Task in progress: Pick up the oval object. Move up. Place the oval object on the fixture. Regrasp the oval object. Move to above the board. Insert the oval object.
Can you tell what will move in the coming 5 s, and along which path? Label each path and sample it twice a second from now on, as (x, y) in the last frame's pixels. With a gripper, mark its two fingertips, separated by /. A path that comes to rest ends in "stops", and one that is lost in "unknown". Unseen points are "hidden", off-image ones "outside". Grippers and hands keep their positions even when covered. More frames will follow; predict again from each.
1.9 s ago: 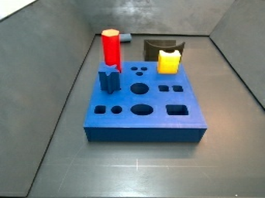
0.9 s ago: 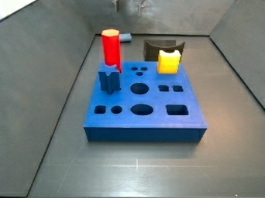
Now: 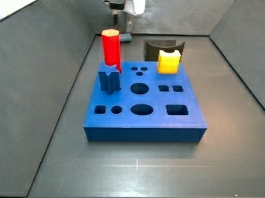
blue-grey oval peg: (119, 38) (119, 38) (119, 38) (120, 39) (119, 39) (120, 38) (120, 30) (120, 20) (120, 10) hidden (127, 0)
gripper: (129, 31)/(117, 25) (127, 40)/(117, 33) (123, 46)/(116, 38) (121, 45)/(116, 40) (119, 45)/(115, 41) (120, 44)/(117, 40) (121, 36)/(117, 33) (121, 27)/(117, 24) (121, 17)/(117, 14) (120, 4)/(116, 2) (124, 0)/outside

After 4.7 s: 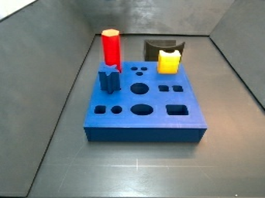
blue-grey oval peg: hidden (127, 0) (138, 7) (151, 10) (164, 3) (167, 1) (166, 4) (165, 17) (164, 33) (163, 44) (163, 46)
gripper: outside (131, 5)/(123, 3) (146, 14)/(135, 12) (160, 17)/(147, 16) (171, 7)/(158, 7) (175, 5)/(162, 6) (176, 5)/(163, 6) (172, 21)/(160, 21) (171, 41)/(160, 41) (178, 46)/(154, 45) (182, 28)/(156, 28)

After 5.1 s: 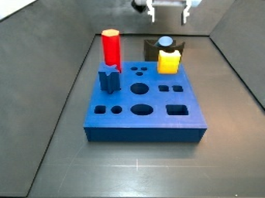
blue-grey oval peg: (163, 46) (163, 46) (163, 46) (163, 46) (163, 46) (163, 46) (163, 46) (163, 46) (163, 46) (163, 46) (165, 38)
gripper: (183, 24)/(157, 23) (189, 8)/(159, 5) (190, 2)/outside (189, 2)/outside (187, 1)/outside outside outside (183, 2)/outside (177, 23)/(152, 22) (175, 39)/(151, 40) (170, 43)/(159, 43)

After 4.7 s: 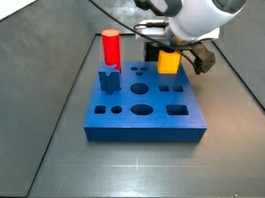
blue-grey oval peg: (163, 45) (167, 33) (170, 16) (171, 3) hidden hidden hidden hidden hidden hidden (133, 3)
gripper: (175, 44)/(151, 44) (172, 37)/(160, 37) (177, 17)/(164, 18) outside outside outside outside outside outside outside outside

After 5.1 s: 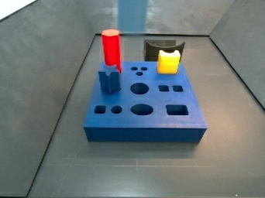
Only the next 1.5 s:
blue-grey oval peg: (133, 3) (149, 55) (142, 80) (144, 87)
gripper: outside (163, 50)/(139, 49) (154, 77)/(134, 78) (154, 83)/(134, 84)

